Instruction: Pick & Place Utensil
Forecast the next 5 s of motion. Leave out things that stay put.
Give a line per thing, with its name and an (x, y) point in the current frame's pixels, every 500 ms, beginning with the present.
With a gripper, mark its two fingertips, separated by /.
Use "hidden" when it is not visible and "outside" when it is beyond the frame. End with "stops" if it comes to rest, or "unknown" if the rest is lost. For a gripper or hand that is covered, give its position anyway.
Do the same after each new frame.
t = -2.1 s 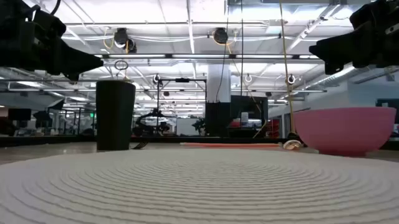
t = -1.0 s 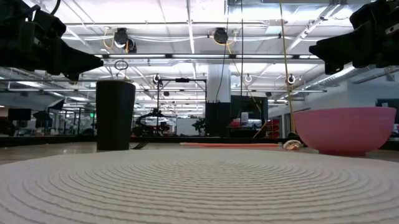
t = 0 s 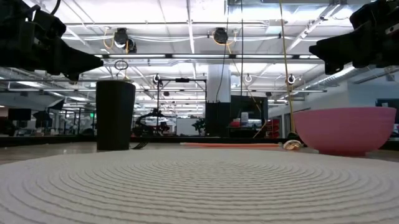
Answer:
robot's left gripper: (103, 63)/(100, 61) (103, 63)/(100, 61) (103, 63)/(100, 61) (103, 63)/(100, 61) (103, 63)/(100, 61) (103, 63)/(100, 61) (103, 62)/(101, 59) (104, 54)/(101, 49) (98, 31)/(94, 24) outside outside
robot's right gripper: (317, 67)/(310, 71) (317, 68)/(310, 71) (317, 67)/(310, 71) (317, 68)/(310, 71) (317, 68)/(310, 71) (316, 64)/(310, 67) (317, 41)/(310, 49) (314, 36)/(309, 46) (316, 29)/(309, 38) outside outside

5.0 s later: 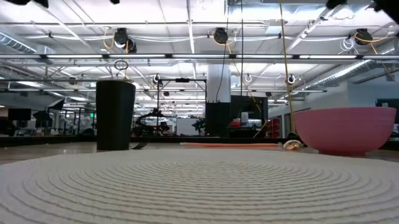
pink bowl: (345, 130) (345, 130) (345, 130) (345, 130) (345, 130) (345, 130) (347, 130) (350, 130) (353, 129) (347, 111) (335, 79)
robot's left gripper: outside outside (128, 5)/outside (120, 17)/(113, 11) (122, 19)/(115, 13) stops
robot's right gripper: outside outside outside/(289, 1) (305, 60)/(302, 61) (329, 78)/(330, 79) (335, 101)/(339, 102) (350, 119)/(356, 120) (352, 123)/(358, 124) (358, 127)/(358, 127) (356, 122)/(356, 122) (323, 92)/(323, 92)

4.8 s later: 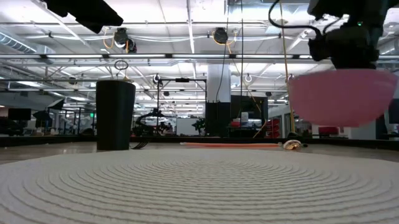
pink bowl: (342, 97) (324, 53) (339, 42) (314, 50) (278, 78) (245, 110) (234, 119) stops
robot's left gripper: (123, 20)/(117, 15) (123, 20)/(117, 15) (123, 20)/(117, 15) (123, 20)/(118, 14) (121, 23)/(116, 18) (113, 25)/(107, 20) (113, 25)/(107, 20) (116, 28)/(109, 20) (167, 63)/(166, 54) (178, 74)/(183, 67) (176, 85)/(183, 80)
robot's right gripper: (337, 104)/(337, 104) (307, 81)/(307, 81) (316, 80)/(316, 81) (294, 83)/(294, 83) (240, 100)/(240, 100) (238, 117)/(238, 117) (233, 116)/(234, 118) (234, 75)/(235, 78) (279, 13)/(277, 18) (318, 24)/(311, 29) outside/(328, 8)

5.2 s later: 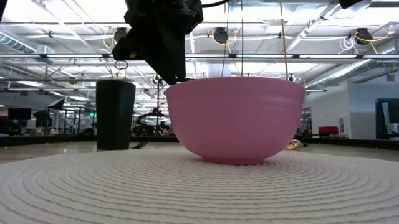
robot's left gripper: (176, 83)/(183, 77) (173, 90)/(180, 85) (170, 91)/(174, 88) (175, 92)/(179, 88) (183, 78)/(185, 75) outside outside (165, 57)/(185, 40) (176, 86)/(196, 72) (174, 102)/(195, 90) (172, 107)/(193, 95)
robot's right gripper: outside/(328, 3) outside outside outside outside outside outside stops

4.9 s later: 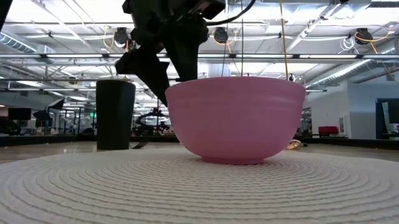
pink bowl: (235, 119) (235, 119) (235, 119) (223, 111) (217, 98) (173, 93) (133, 110) (141, 114) (138, 114) stops
robot's left gripper: (174, 106)/(194, 94) (170, 124)/(191, 114) (176, 116)/(191, 108) (183, 113)/(184, 112) (182, 113)/(183, 112) (148, 102)/(148, 102) (117, 107)/(118, 106) (125, 107)/(128, 106) (129, 108)/(136, 106) (147, 61)/(156, 55) (121, 16)/(128, 12)

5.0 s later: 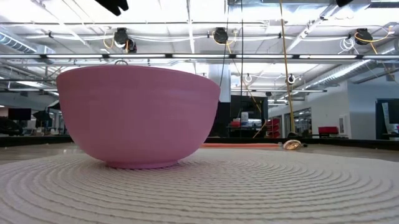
robot's left gripper: (121, 16)/(128, 12) (140, 29)/(148, 29) (169, 63)/(176, 59) (113, 84)/(119, 84) (93, 116)/(99, 117) (98, 132)/(103, 132) (104, 131)/(103, 132) (115, 136)/(109, 137) (112, 145)/(104, 148) (125, 141)/(118, 144) (124, 141)/(118, 144)
robot's right gripper: outside (319, 1)/(310, 8) (322, 12)/(313, 18) (325, 32)/(316, 35) (327, 22)/(316, 28) (323, 12)/(313, 18) stops

